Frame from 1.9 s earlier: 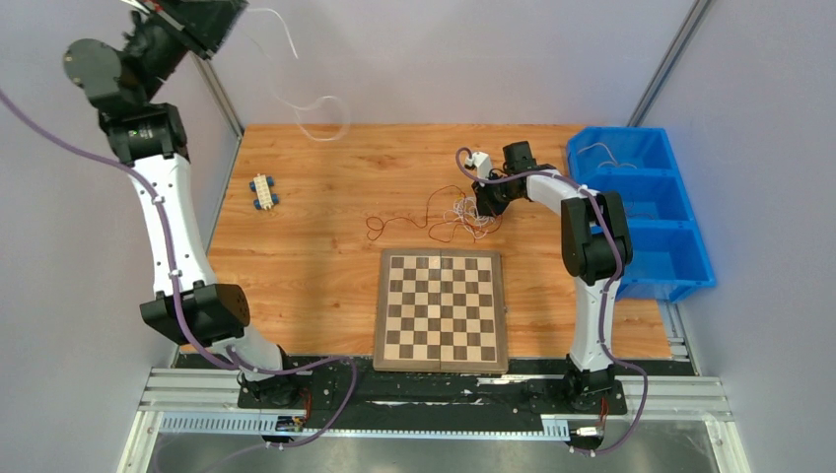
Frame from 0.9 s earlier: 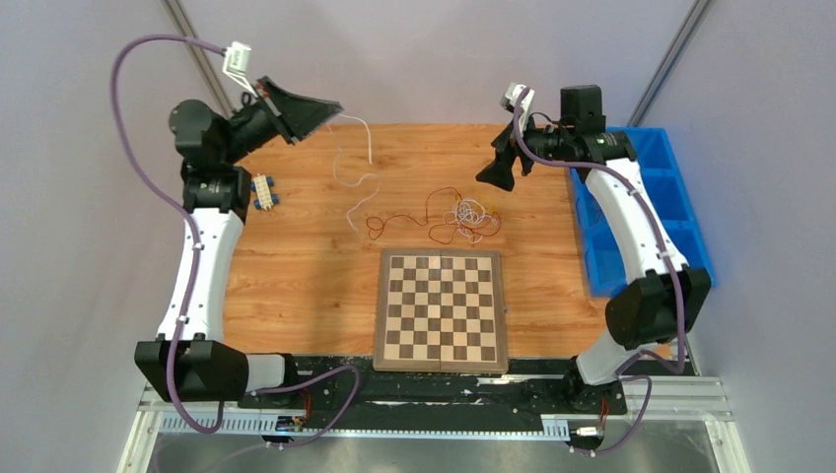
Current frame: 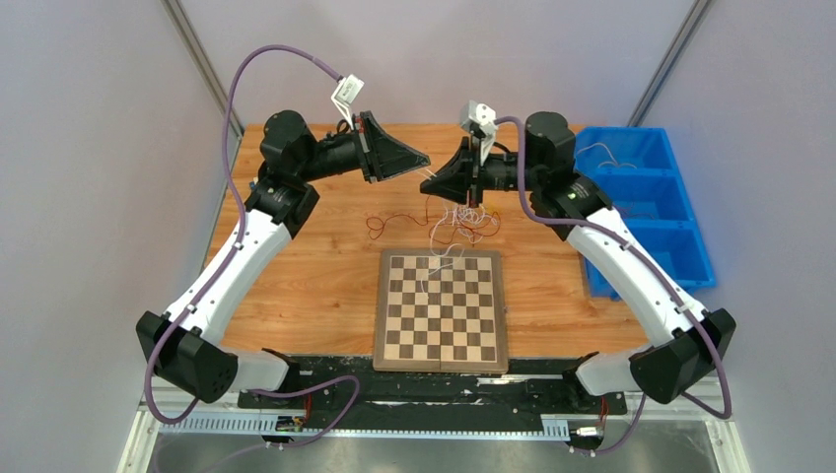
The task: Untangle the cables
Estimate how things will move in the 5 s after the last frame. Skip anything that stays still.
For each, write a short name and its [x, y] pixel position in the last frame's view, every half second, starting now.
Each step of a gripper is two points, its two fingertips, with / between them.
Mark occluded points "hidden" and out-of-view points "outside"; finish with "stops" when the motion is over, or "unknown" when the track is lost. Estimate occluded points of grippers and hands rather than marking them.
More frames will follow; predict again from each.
white cable: [445, 235] [584, 195] [618, 217] [637, 252] [633, 261] hidden [631, 263] hidden hidden hidden hidden
yellow cable: [478, 216] [478, 216] [478, 216] [478, 216] [478, 216] [478, 216] [463, 211] [438, 215] [423, 218] [423, 221] [430, 225]
red cable: [432, 220] [432, 220] [432, 220] [432, 220] [432, 220] [432, 220] [432, 220] [416, 226] [407, 229] [408, 232] [416, 238]
knotted white cable: [469, 218] [469, 218] [469, 218] [469, 218] [469, 218] [469, 218] [463, 217] [437, 220] [422, 221] [426, 226] [449, 238]
robot's left gripper: [427, 156]/[427, 156] [415, 140]/[426, 156] [406, 154]/[420, 173] [394, 168]/[410, 186] [386, 180]/[405, 197] [388, 194]/[408, 203] [397, 202]/[410, 205] [403, 188]/[409, 193] [392, 173]/[402, 179] [407, 195]/[408, 195] [358, 137]/[358, 137]
robot's right gripper: [421, 188]/[421, 187] [558, 132]/[559, 131] [642, 139]/[643, 139] [632, 207]/[633, 206] [617, 230]/[636, 208] [501, 209]/[513, 191] [467, 210]/[468, 209] [434, 199]/[434, 198] [431, 206]/[431, 205] [425, 208]/[425, 207] [455, 224]/[455, 223]

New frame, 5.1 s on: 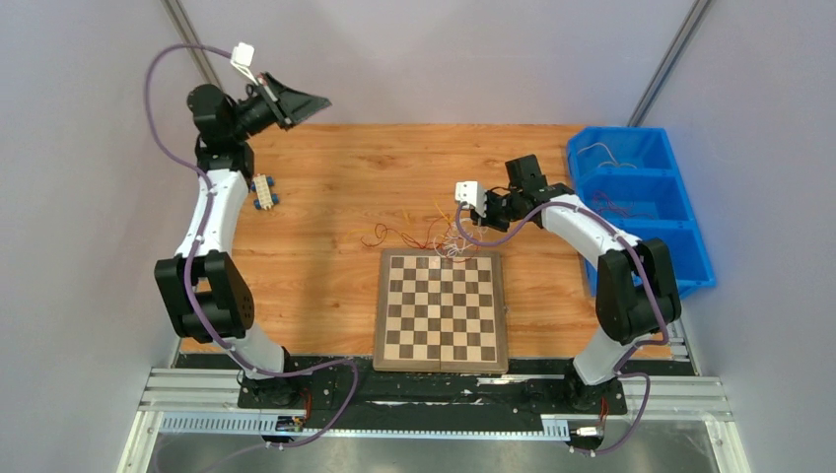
yellow cable: [432, 226] [447, 231] [434, 223] [433, 225] [431, 225] [430, 224] [425, 183] [413, 91] [421, 120] [438, 185] [497, 162]
red cable: [418, 239] [432, 234] stops
knotted white cable: [456, 242] [472, 237] [453, 224] [449, 229] [449, 233] [449, 234] [452, 238] [458, 238] stops
robot's left gripper: [326, 98]/[326, 98] [290, 57]/[290, 57] [377, 172]/[389, 171] [428, 205]/[435, 202] [440, 201]/[444, 199] [443, 206]/[444, 205] [415, 145]/[415, 145] [384, 71]/[384, 71] [408, 113]/[408, 113] [438, 144]/[438, 144] [429, 143]/[435, 146]
robot's right gripper: [473, 224]/[474, 222] [485, 223]/[485, 222] [458, 210]/[458, 208] [454, 214]/[454, 213] [453, 218]/[453, 217] [454, 218]/[454, 216] [472, 231]/[472, 228] [476, 241]/[478, 226] [437, 174]/[446, 132] [420, 184]/[423, 168] [503, 135]/[504, 134]

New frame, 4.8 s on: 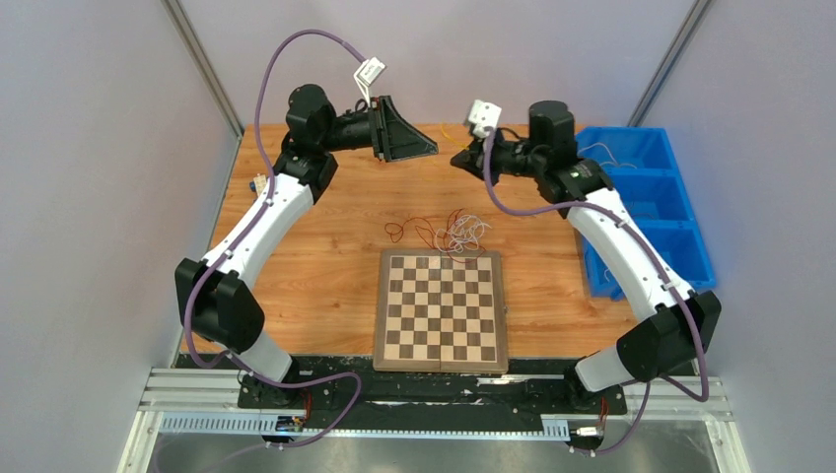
yellow cable: [453, 170] [582, 147] [608, 158] [598, 163] [600, 163] [604, 159] [608, 155] [611, 152] [607, 158] stops
robot's left gripper: [436, 144]/[437, 147] [419, 145]/[428, 148] [414, 145]/[425, 144] [413, 145]/[425, 143] [413, 150]/[425, 148] [413, 151]/[425, 148] [412, 149]/[424, 146] [409, 156]/[422, 153] [397, 177]/[412, 177] [401, 204]/[414, 205] [409, 210]/[421, 218]
robot's right gripper: [451, 162]/[452, 161] [588, 92]/[589, 91] [624, 94]/[625, 93] [622, 120]/[623, 119] [632, 75]/[633, 75] [648, 46]/[649, 45] [641, 82]/[642, 81] [616, 122]/[649, 106] [533, 153]/[553, 135] [466, 227]/[472, 215] [470, 232]/[470, 231]

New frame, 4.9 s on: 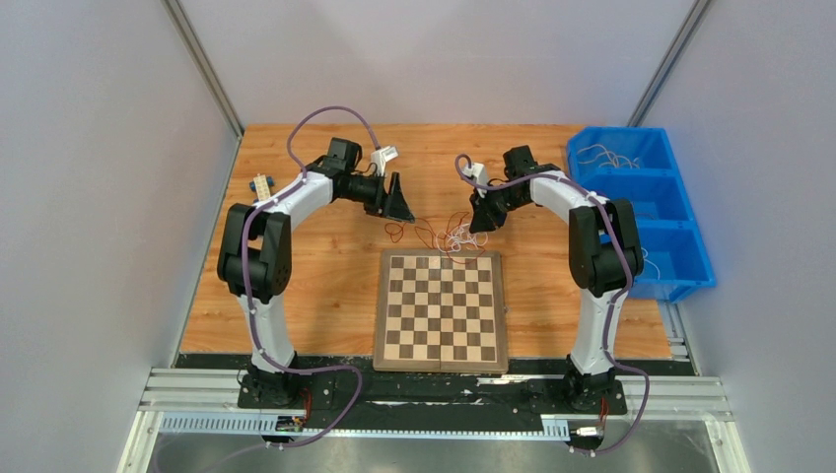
red cable: [434, 233] [435, 235] [405, 198] [350, 150] [338, 140] [352, 148] [371, 184] [378, 203] [378, 208] [379, 207] [384, 205]
knotted white cable: [462, 236] [464, 236] [464, 225] [465, 220] [470, 221] [474, 223] [477, 224] [479, 223] [479, 224] [474, 227] [464, 233]
robot's left gripper: [403, 218]/[416, 220] [423, 221]/[431, 229] [382, 187]/[382, 187] [270, 75]/[270, 75] [222, 22]/[222, 22] [279, 55]/[279, 55] [292, 110]/[292, 110] [353, 184]/[369, 182] [400, 178]/[415, 179] [372, 169]/[390, 172] [362, 183]/[374, 212]
robot's right gripper: [469, 231]/[470, 229] [470, 231]/[470, 230] [484, 230]/[485, 229] [488, 225]/[488, 225] [504, 220]/[505, 219] [488, 219]/[497, 201] [454, 221]/[461, 200] [466, 233]/[471, 220] [458, 208]/[467, 195] [440, 221]/[443, 217] [430, 219]/[430, 219]

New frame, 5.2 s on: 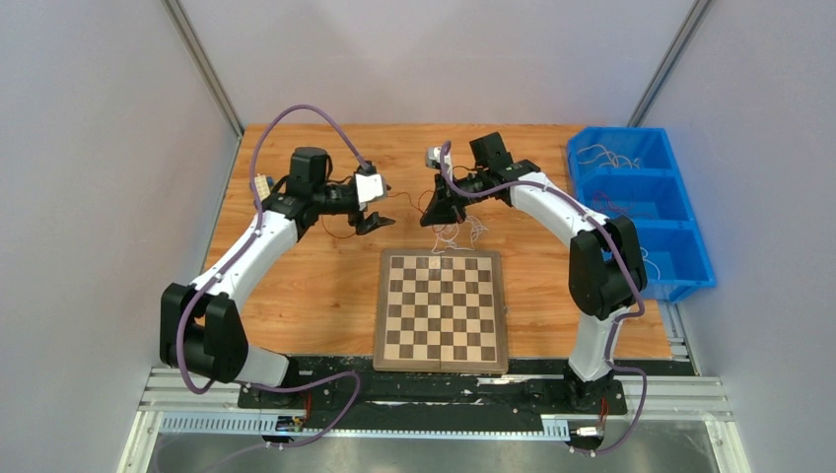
red cable: [389, 210] [391, 214] [378, 208] [343, 203] [341, 222] [339, 233] [332, 233] [334, 233] [359, 214] [404, 209] [391, 195]
robot's left gripper: [391, 190]/[395, 221] [416, 215]/[416, 215] [396, 187]/[396, 187] [348, 165]/[348, 165] [306, 225]/[328, 224] [304, 230]/[329, 227] [298, 208]/[323, 215] [306, 231]/[307, 232] [349, 191]/[349, 191] [389, 176]/[389, 176] [392, 177]/[392, 177]
robot's right gripper: [421, 223]/[421, 222] [421, 231]/[421, 230] [428, 244]/[430, 238] [446, 231]/[449, 226] [451, 224]/[457, 213] [445, 212]/[453, 195] [445, 209]/[453, 192] [443, 208]/[451, 187] [410, 196]/[415, 161] [388, 212]/[388, 174] [403, 209]/[404, 167]

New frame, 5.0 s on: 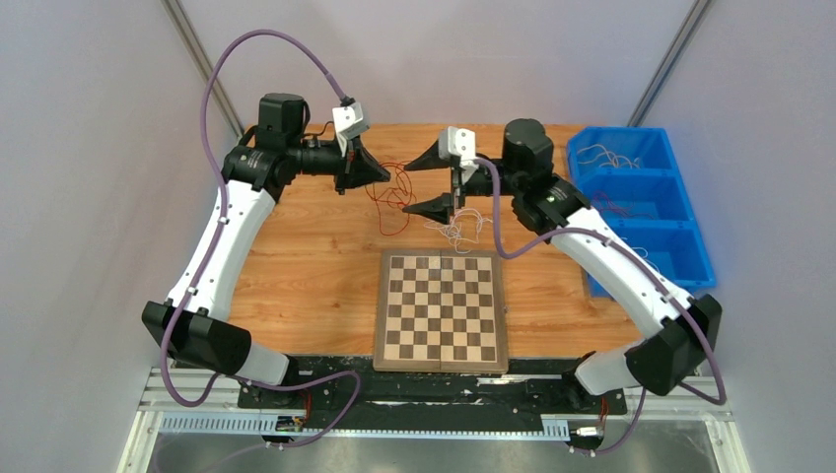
red cable: [391, 195] [406, 215] [460, 170] [617, 146] [618, 181] [617, 206] stops
knotted white cable: [460, 230] [460, 230] [460, 230] [460, 230] [460, 230] [460, 230] [460, 230] [459, 229] [433, 207] [422, 210] [424, 198]
robot's left gripper: [391, 177]/[391, 177] [405, 189]/[405, 189] [402, 162]/[411, 195] [401, 160]/[414, 190] [400, 163]/[414, 191] [399, 163]/[414, 191] [391, 176]/[410, 199] [378, 202]/[398, 209] [383, 203]/[397, 213] [404, 197]/[411, 209] [407, 208]/[407, 208]
robot's right gripper: [401, 209]/[402, 170] [400, 194]/[402, 173] [458, 151]/[458, 150] [634, 99]/[635, 99] [637, 151]/[638, 150] [639, 185]/[660, 170] [522, 187]/[535, 168] [473, 223]/[478, 215] [452, 189]/[452, 188] [429, 190]/[429, 189] [429, 176]/[429, 175]

